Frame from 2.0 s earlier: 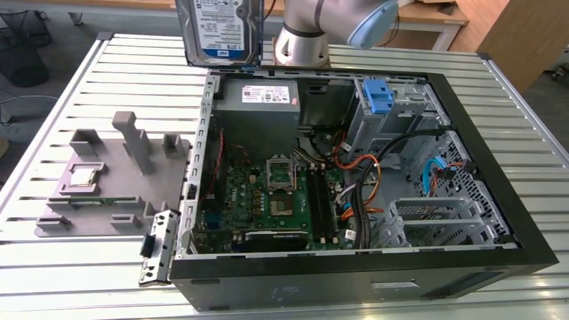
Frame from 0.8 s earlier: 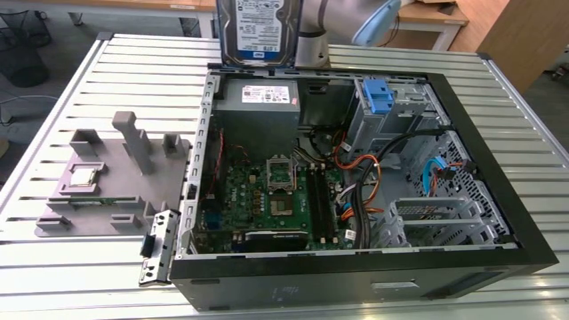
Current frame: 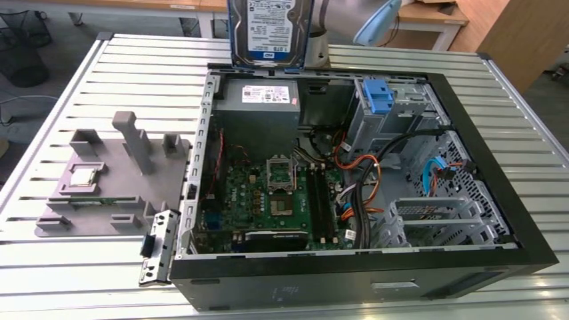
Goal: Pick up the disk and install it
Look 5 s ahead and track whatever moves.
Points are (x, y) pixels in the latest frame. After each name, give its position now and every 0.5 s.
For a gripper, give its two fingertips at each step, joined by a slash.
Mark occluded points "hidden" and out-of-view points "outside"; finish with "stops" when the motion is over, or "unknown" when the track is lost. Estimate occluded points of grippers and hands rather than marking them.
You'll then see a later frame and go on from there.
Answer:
hard disk in blue caddy: (270, 21) (274, 23) (277, 24) (280, 26) (290, 28) (304, 30) (317, 30) (326, 31) (331, 33) (336, 36) (340, 41)
gripper: outside outside outside outside outside outside outside/(321, 2) outside/(330, 3) outside/(336, 6) outside/(340, 10) (340, 4)/(343, 15)

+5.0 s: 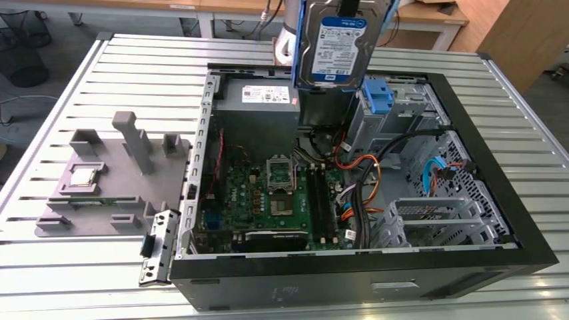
hard disk in blue caddy: (340, 41) (342, 45) (344, 50) (345, 54) (346, 59) (348, 63) (349, 68) (351, 72) (352, 76) stops
gripper: (340, 4)/(343, 15) (343, 10)/(345, 21) (345, 15)/(348, 26) (346, 20)/(350, 32) (348, 25)/(351, 37) (349, 30)/(353, 42) (351, 34)/(354, 47) (352, 39)/(355, 52) (353, 43)/(356, 56) stops

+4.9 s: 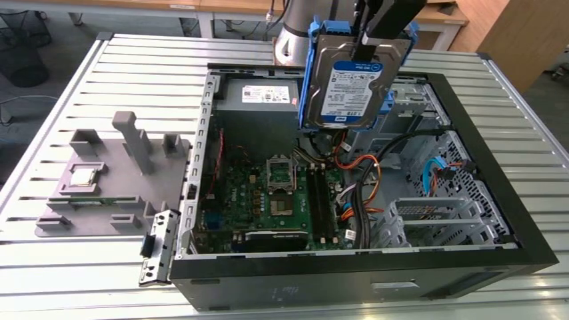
hard disk in blue caddy: (353, 79) (354, 78) (354, 78) (355, 78) (356, 82) (357, 87) (358, 91) (360, 96) (362, 101) (363, 105) (365, 108)
gripper: (353, 46)/(357, 59) (354, 45)/(357, 58) (354, 43)/(358, 57) (355, 45)/(359, 59) (356, 49)/(360, 63) (358, 53)/(362, 67) (359, 57)/(363, 72) (361, 62)/(365, 78) (363, 67)/(367, 83) (364, 71)/(369, 87) (365, 73)/(370, 90)

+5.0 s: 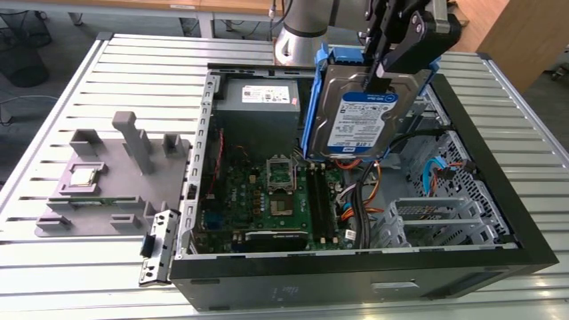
hard disk in blue caddy: (365, 108) (365, 108) (366, 108) (366, 108) (366, 108) (367, 108) (369, 115) (372, 124) (375, 133) (378, 142) (380, 151)
gripper: (365, 73)/(370, 90) (365, 73)/(370, 90) (366, 73)/(371, 90) (367, 73)/(372, 90) (367, 73)/(372, 90) (367, 75)/(372, 91) (369, 80)/(374, 97) (373, 90)/(378, 108) (376, 98)/(382, 118) (380, 108)/(386, 129) (383, 116)/(390, 138)

